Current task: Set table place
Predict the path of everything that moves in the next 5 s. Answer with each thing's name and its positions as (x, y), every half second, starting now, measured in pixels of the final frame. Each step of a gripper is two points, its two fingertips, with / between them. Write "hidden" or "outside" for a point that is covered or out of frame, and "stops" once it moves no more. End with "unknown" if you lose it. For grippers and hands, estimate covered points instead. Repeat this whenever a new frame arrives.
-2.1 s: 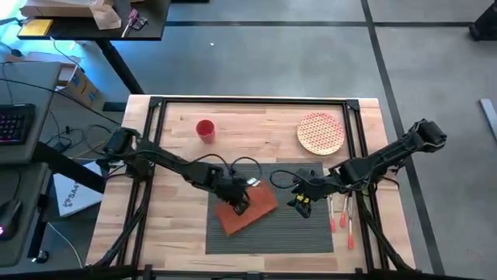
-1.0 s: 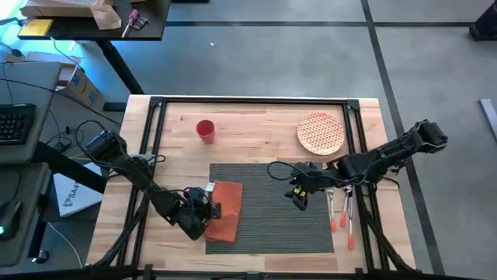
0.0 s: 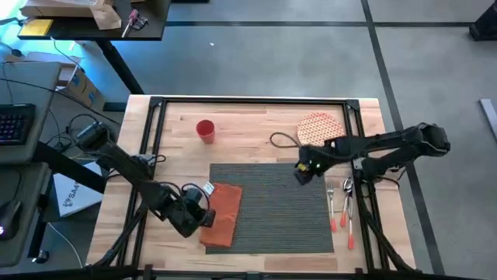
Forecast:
red and white patterned plate: (321, 134) (321, 134) (321, 134) (321, 133) (318, 128) (301, 144) (277, 174) (268, 200) (263, 208) stops
left gripper: (210, 226)/(215, 212) (208, 201)/(226, 184) (204, 182)/(229, 162) (205, 166)/(230, 147) (207, 160)/(231, 142) (207, 161)/(231, 144) (206, 163)/(231, 146) (206, 163)/(231, 147) stops
right gripper: (294, 173)/(303, 184) (306, 159)/(313, 167) (312, 150)/(319, 160) (320, 145)/(325, 154) (324, 140)/(326, 145) (313, 150)/(316, 154) (297, 171)/(300, 173) (287, 192)/(289, 194) (281, 199)/(282, 201) (280, 199)/(283, 202) (281, 192)/(289, 200)

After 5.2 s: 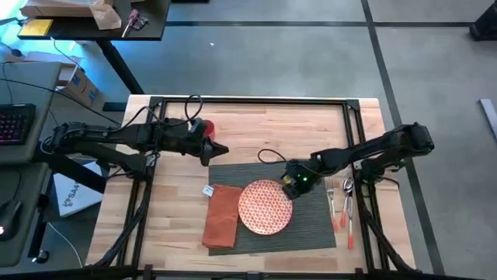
red-handled fork: (332, 206) (332, 206) (327, 204) (317, 201) (316, 204) (316, 206) (313, 205) (270, 195) (244, 199) (228, 208) (226, 211)
left gripper: (205, 166)/(229, 150) (203, 169)/(228, 153) (199, 170)/(226, 154) (190, 170)/(219, 153) (184, 171)/(214, 152) (184, 171)/(214, 152) (185, 171)/(214, 152) (186, 177)/(215, 157) (183, 181)/(213, 164) (180, 183)/(210, 169) (182, 183)/(210, 170)
right gripper: (282, 189)/(291, 199) (313, 189)/(322, 199) (316, 192)/(325, 197) (312, 194)/(318, 196) (304, 196)/(315, 199) (304, 197)/(315, 200) (308, 197)/(314, 199) (269, 186)/(273, 189) (242, 191)/(247, 193) (230, 199)/(236, 202) (254, 201)/(260, 207)

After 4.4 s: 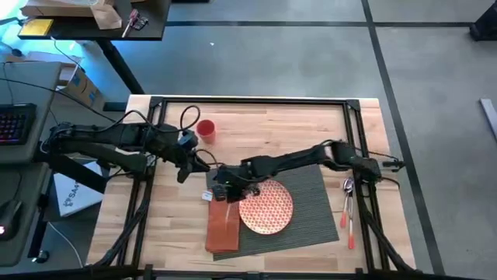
orange cloth napkin: (224, 220) (224, 220) (224, 220) (224, 220) (224, 220) (220, 213) (218, 209) (217, 208) (216, 208) (215, 208) (212, 209)
red and white patterned plate: (266, 207) (266, 207) (266, 207) (266, 207) (266, 207) (264, 203) (261, 201) (260, 201) (260, 201) (259, 201) (255, 199)
red-handled fork: (228, 207) (226, 210) (224, 213) (222, 216) (222, 216) (220, 209) (218, 205) (217, 204) (216, 204) (215, 204) (212, 204)
red-handled spoon: (346, 201) (346, 201) (346, 201) (346, 201) (346, 201) (346, 201) (346, 201) (342, 201) (327, 201) (299, 205) (290, 202)
dark gray placemat: (269, 207) (269, 207) (269, 207) (269, 207) (269, 207) (267, 204) (264, 202) (263, 201) (263, 201) (263, 201) (259, 199)
left gripper: (180, 183)/(210, 169) (182, 183)/(210, 170) (183, 183)/(211, 170) (185, 184)/(211, 171) (208, 191)/(222, 186) (217, 190)/(226, 187) (216, 181)/(224, 178) (214, 177)/(222, 173) (212, 177)/(220, 173) (211, 179)/(219, 175) (210, 181)/(218, 177)
right gripper: (225, 199)/(231, 201) (250, 201)/(256, 206) (274, 203)/(280, 211) (298, 205)/(305, 215) (317, 202)/(327, 207) (325, 201)/(336, 203) (335, 198)/(345, 200) (337, 197)/(344, 199) (324, 199)/(329, 200) (296, 201)/(301, 203) (285, 199)/(294, 201)

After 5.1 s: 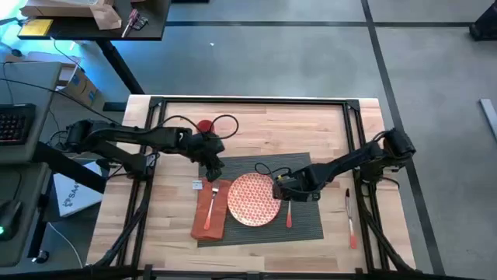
red-handled knife: (350, 219) (350, 219) (348, 220) (343, 218) (331, 211) (320, 205) (308, 202) (298, 201) stops
red plastic cup: (206, 131) (206, 131) (206, 131) (206, 131) (206, 131) (206, 131) (206, 131) (206, 131) (206, 131) (206, 131) (203, 144)
left gripper: (210, 181)/(218, 177) (210, 181)/(218, 177) (210, 181)/(218, 177) (210, 181)/(218, 177) (210, 181)/(218, 177) (210, 181)/(218, 177) (211, 181)/(219, 177) (211, 182)/(219, 178) (206, 178)/(216, 173) (201, 159)/(216, 149) (197, 160)/(213, 150)
right gripper: (284, 198)/(294, 200) (321, 203)/(332, 205) (332, 205)/(341, 207) (336, 208)/(342, 209) (328, 209)/(333, 210) (319, 211)/(325, 212) (305, 201)/(311, 202) (295, 201)/(301, 201) (292, 198)/(301, 200) (290, 192)/(300, 196) (289, 188)/(300, 194)

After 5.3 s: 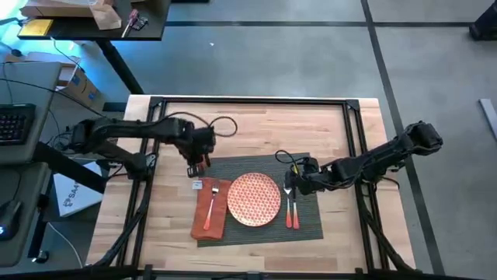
red plastic cup: (200, 157) (213, 164) (217, 167) stops
left gripper: (193, 172)/(210, 165) (204, 178)/(218, 171) (211, 178)/(225, 170) (221, 170)/(233, 158) (221, 160)/(239, 147) (201, 145)/(227, 124) (188, 154)/(212, 132) (180, 165)/(204, 144) (175, 174)/(200, 151) (171, 181)/(197, 155) (170, 183)/(197, 158)
right gripper: (289, 187)/(300, 194) (287, 183)/(299, 189) (292, 183)/(303, 187) (322, 183)/(332, 186) (320, 180)/(342, 186) (313, 166)/(346, 184) stops

